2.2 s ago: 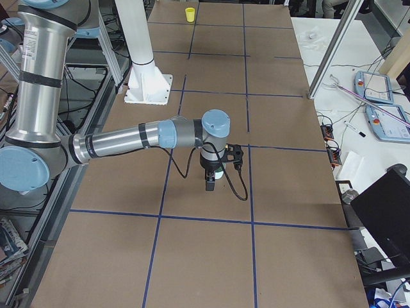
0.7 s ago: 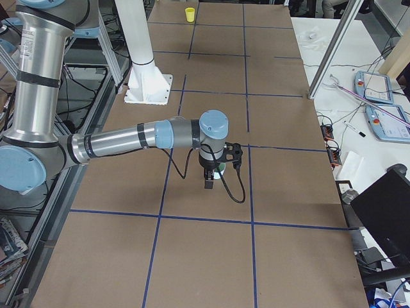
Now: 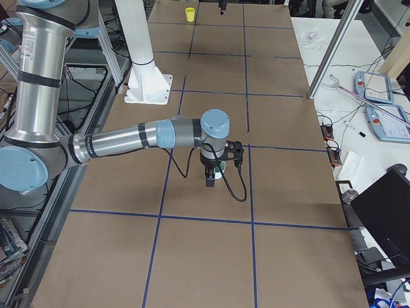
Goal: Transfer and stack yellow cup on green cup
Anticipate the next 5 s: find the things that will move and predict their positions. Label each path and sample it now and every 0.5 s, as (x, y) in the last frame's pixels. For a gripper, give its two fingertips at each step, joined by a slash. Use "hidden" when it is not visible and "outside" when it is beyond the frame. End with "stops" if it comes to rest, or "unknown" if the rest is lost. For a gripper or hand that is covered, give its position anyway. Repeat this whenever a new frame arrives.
robot's left gripper: (218, 7)/(220, 14) (216, 8)/(221, 17) (209, 8)/(217, 16) (200, 8)/(210, 14) (192, 6)/(202, 9) (187, 8)/(198, 10) (186, 10)/(197, 11) (186, 12)/(196, 13) (185, 14)/(196, 16) (183, 16)/(193, 17) (182, 14)/(192, 16)
robot's right gripper: (209, 163)/(209, 184) (211, 167)/(212, 187) (211, 172)/(213, 192) (211, 177)/(214, 197) stops

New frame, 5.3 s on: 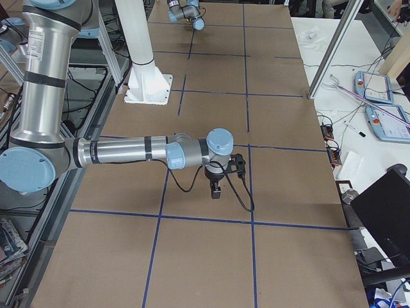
yellow cup: hidden hidden hidden hidden hidden (214, 6) (229, 10) (239, 20) (242, 37) (245, 53) (240, 62)
robot's left gripper: (182, 13)/(192, 15) (182, 12)/(191, 13) (181, 11)/(190, 12) (184, 7)/(191, 7) (195, 3)/(202, 4) (211, 5)/(218, 7) (228, 9)/(235, 13) (240, 18)/(245, 23) (252, 31)/(255, 37) (247, 51)/(247, 58) (241, 67)/(237, 73)
robot's right gripper: (211, 175)/(214, 195) (211, 174)/(213, 194) (211, 173)/(213, 193) (210, 173)/(213, 193) (212, 171)/(215, 190) (211, 171)/(215, 190) (211, 171)/(214, 191) (210, 169)/(214, 189) (212, 165)/(216, 184) (215, 159)/(221, 178) (219, 154)/(225, 172)

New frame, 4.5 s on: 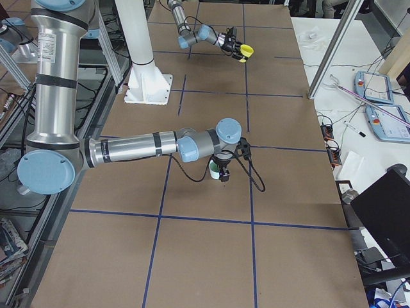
yellow cup: (245, 53) (240, 61) (235, 70) (231, 77) (227, 80) (225, 80) (223, 81) (221, 81) (220, 82) stops
robot's left gripper: (248, 50)/(248, 57) (241, 66)/(237, 72) (239, 74)/(234, 80) (235, 77)/(230, 83) (231, 81)/(225, 86) (229, 81)/(224, 87) (229, 82)/(223, 87) (229, 83)/(223, 88) (228, 83)/(221, 89) (226, 84)/(220, 89) (225, 84)/(217, 90)
robot's right gripper: (215, 160)/(220, 178) (219, 154)/(225, 172) (221, 149)/(228, 167) (227, 137)/(233, 154) (231, 118)/(236, 135) (231, 108)/(234, 123) (229, 102)/(231, 117) (224, 87)/(223, 101) (223, 81)/(220, 95) (222, 79)/(220, 92) (222, 78)/(221, 91)

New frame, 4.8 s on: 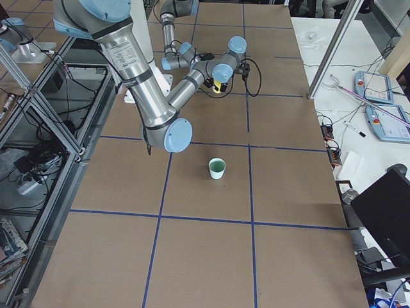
yellow cup: (218, 84) (218, 84) (218, 84) (219, 84) (219, 84) (219, 84) (222, 88) (228, 99) (233, 110) (233, 124) (229, 138)
robot's left gripper: (225, 84)/(218, 90) (224, 84)/(217, 90) (224, 84)/(217, 90) (225, 84)/(217, 90) (225, 84)/(217, 89) (225, 82)/(216, 89) (225, 81)/(215, 89) (225, 81)/(215, 89) (225, 80)/(215, 88) (228, 80)/(218, 88) (234, 81)/(226, 87)
robot's right gripper: (223, 78)/(221, 91) (221, 78)/(221, 92) (221, 79)/(221, 91) (221, 83)/(221, 89) (221, 85)/(221, 87) (221, 87)/(221, 88) (221, 87)/(221, 88) (225, 96)/(225, 97) (231, 112)/(231, 112) (230, 129)/(230, 130) (226, 142)/(226, 143)

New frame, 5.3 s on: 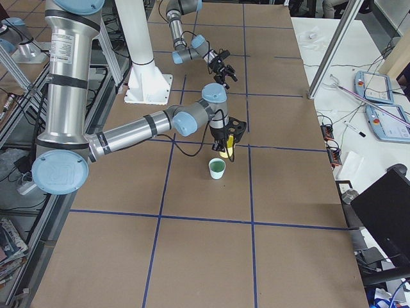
yellow cup: (227, 146) (223, 152) (219, 158) (219, 161) (218, 165) (217, 166) (217, 167) (217, 167) hidden hidden hidden
robot's left gripper: (235, 81)/(228, 88) (234, 84)/(228, 90) (233, 84)/(227, 89) (233, 83)/(227, 89) (233, 83)/(227, 89) (239, 80)/(234, 85) (250, 67)/(247, 74) (259, 47)/(256, 53) (261, 25)/(259, 33) (259, 13)/(255, 20) (250, 2)/(248, 7)
robot's right gripper: (224, 150)/(223, 151) (218, 161)/(218, 161) (215, 160)/(215, 161) (215, 162)/(214, 163) (215, 163)/(213, 167) (219, 156)/(213, 170) (225, 155)/(218, 172) (227, 165)/(223, 184) (228, 173)/(225, 193) (227, 176)/(224, 197) (229, 173)/(227, 194)

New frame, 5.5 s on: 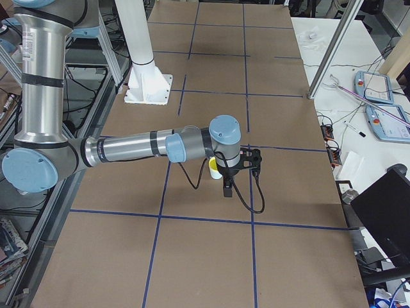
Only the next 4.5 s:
robot's left gripper: outside/(240, 0) outside outside outside outside outside outside stops
robot's right gripper: (231, 172)/(229, 194) (227, 174)/(226, 195) (223, 179)/(222, 200) (220, 184)/(221, 205) (222, 186)/(224, 207) (220, 186)/(222, 207) (221, 184)/(222, 205) (223, 179)/(223, 200) (220, 175)/(221, 196) (220, 175)/(221, 196)

